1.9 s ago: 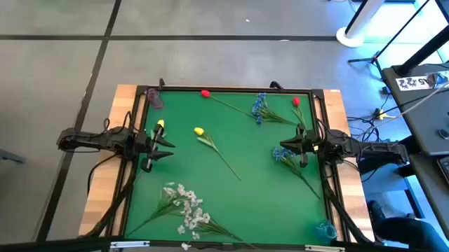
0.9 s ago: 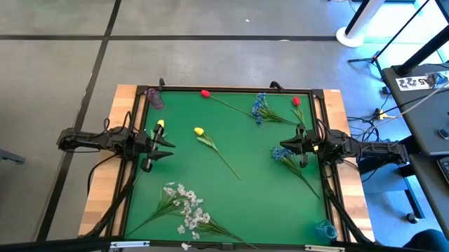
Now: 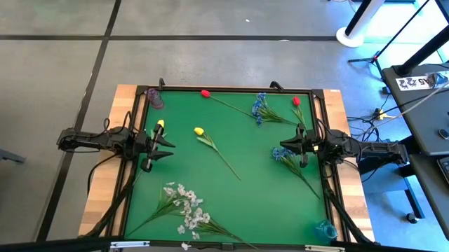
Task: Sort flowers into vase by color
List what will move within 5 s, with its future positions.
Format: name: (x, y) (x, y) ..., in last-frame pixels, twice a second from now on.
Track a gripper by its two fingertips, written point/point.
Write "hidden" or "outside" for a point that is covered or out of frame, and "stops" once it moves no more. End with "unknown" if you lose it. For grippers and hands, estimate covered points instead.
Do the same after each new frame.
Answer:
blue flower bunch: (291, 166) (291, 166) (291, 166) (291, 166) (291, 166) (291, 166) (280, 155) (251, 130) (234, 120) (232, 124) (230, 125)
robot's left gripper: (175, 148)/(173, 154) (175, 148)/(173, 154) (175, 148)/(173, 154) (175, 148)/(173, 154) (175, 148)/(173, 154) (175, 148)/(173, 154) (175, 148)/(173, 154) (175, 148)/(173, 154) (173, 146)/(171, 152) (168, 140)/(165, 146) (186, 147)/(185, 153)
robot's right gripper: (280, 144)/(280, 143) (280, 144)/(280, 143) (283, 142)/(283, 141) (278, 159)/(277, 154) (270, 169)/(273, 158) (282, 165)/(290, 158) (284, 156)/(289, 153) (239, 126)/(239, 125) (226, 115)/(226, 114) (222, 118)/(226, 115) (247, 129)/(254, 121)

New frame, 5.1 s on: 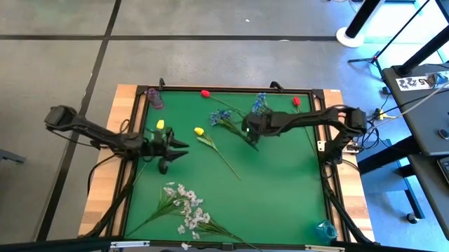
blue flower bunch: (230, 125) (230, 125) (227, 126) (223, 126) (220, 120) (216, 108) (213, 97) (159, 71) (171, 79) (154, 67) (150, 60)
yellow tulip: (214, 148) (214, 148) (214, 148) (213, 148) (211, 143) (206, 136) (202, 129) (166, 107) (168, 134) (180, 143) (180, 143)
robot's left gripper: (191, 147)/(190, 152) (202, 138)/(204, 142) (200, 132)/(203, 135) (208, 133)/(211, 136) (218, 129)/(222, 131) (222, 129)/(225, 131) (216, 105)/(216, 105) (158, 73)/(158, 73) (175, 83)/(175, 83) (154, 70)/(154, 70) (150, 60)/(150, 60)
robot's right gripper: (253, 131)/(260, 122) (237, 139)/(243, 130) (229, 145)/(236, 137) (212, 147)/(217, 139) (239, 141)/(247, 131) (239, 142)/(247, 132) (244, 151)/(251, 140) (244, 156)/(252, 145) (243, 155)/(251, 143) stops

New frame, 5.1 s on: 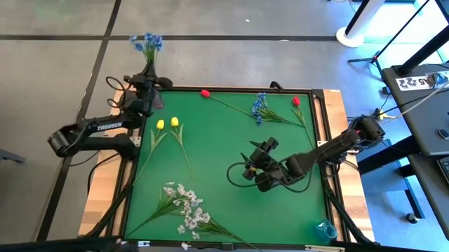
blue flower bunch: (149, 58) (190, 92) (190, 122) (194, 137) (197, 147) (200, 147) (201, 150) (201, 154) (197, 148) (181, 125) (157, 90)
robot's left gripper: (152, 60)/(152, 60) (191, 100)/(191, 100) (191, 129)/(191, 130) (199, 138)/(199, 140) (207, 153)/(204, 161) (210, 149)/(209, 158) (210, 150)/(209, 158) (212, 153)/(211, 162) (214, 153)/(214, 154) (177, 104)/(178, 105) (145, 71)/(146, 72)
robot's right gripper: (240, 152)/(249, 141) (202, 153)/(206, 141) (185, 145)/(190, 133) (189, 142)/(189, 141) (205, 157)/(205, 156) (205, 157)/(205, 156) (207, 160)/(208, 158) (205, 160)/(205, 158) (206, 163)/(207, 157) (220, 169)/(226, 154) (221, 165)/(229, 151)

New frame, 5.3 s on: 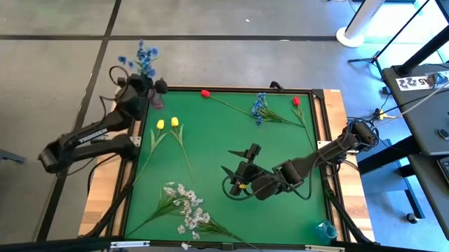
blue flower bunch: (142, 69) (144, 72) (147, 75) stops
blue flower bunch: (270, 113) (270, 113) (270, 113) (270, 113) (270, 113) (270, 113) (272, 115) (257, 128) (218, 133) (195, 136) (194, 137)
robot's left gripper: (147, 67)/(147, 67) (148, 70)/(149, 70) (140, 78)/(147, 80) (135, 91)/(142, 94) (147, 107)/(152, 111) (173, 126)/(174, 132) (188, 147)/(185, 154) (189, 158)/(186, 165) (193, 160)/(190, 168) (201, 150)/(199, 158) (203, 144)/(202, 152)
robot's right gripper: (222, 165)/(229, 151) (224, 165)/(231, 151) (223, 163)/(228, 150) (228, 157)/(234, 145) (247, 132)/(253, 121) (264, 120)/(271, 114) (268, 115)/(268, 115) (255, 135)/(255, 135) (211, 147)/(211, 146) (198, 150)/(198, 149) (198, 147)/(198, 146)

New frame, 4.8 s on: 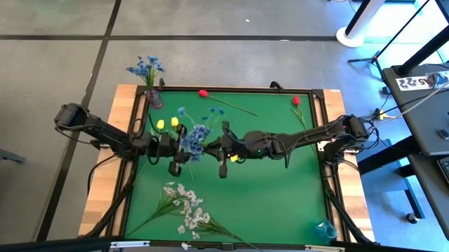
blue flower bunch: (197, 137) (189, 139) (185, 118) (146, 82) (135, 69) (135, 67) (137, 68) (146, 74) stops
robot's left gripper: (202, 144)/(201, 152) (205, 145)/(205, 146) (198, 130)/(198, 130) (151, 90)/(151, 90) (148, 80)/(148, 80) (145, 75)/(145, 75) (147, 77)/(147, 77) (153, 86)/(154, 86) (153, 94)/(159, 96) (165, 119)/(169, 122) (158, 141)/(163, 145)
robot's right gripper: (198, 149)/(198, 149) (198, 150)/(199, 144) (212, 157)/(215, 139) (222, 165)/(229, 148) (222, 165)/(229, 147) (224, 166)/(230, 148) (224, 166)/(230, 149) (224, 166)/(230, 149) (224, 164)/(231, 148) (223, 160)/(230, 144) (224, 159)/(230, 143)

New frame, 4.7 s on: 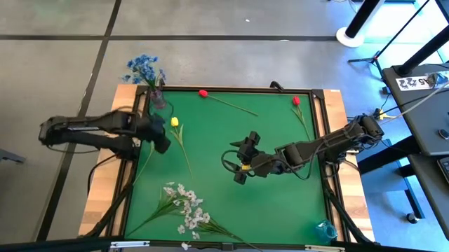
robot's left gripper: (163, 137)/(167, 141) (158, 139)/(163, 141) (167, 138)/(172, 141) (179, 156)/(181, 161) (165, 201)/(163, 208) (156, 214)/(155, 220) (164, 174)/(166, 179) (175, 141)/(179, 144) (180, 145)/(184, 149) (180, 152)/(184, 156) (180, 154)/(184, 158)
robot's right gripper: (224, 160)/(230, 144) (224, 159)/(230, 143) (227, 157)/(234, 142) (228, 157)/(235, 142) (228, 157)/(235, 142) (228, 157)/(235, 142) (227, 152)/(234, 138) (227, 152)/(234, 138) (230, 125)/(236, 117) (251, 115)/(257, 108) (254, 119)/(259, 112)

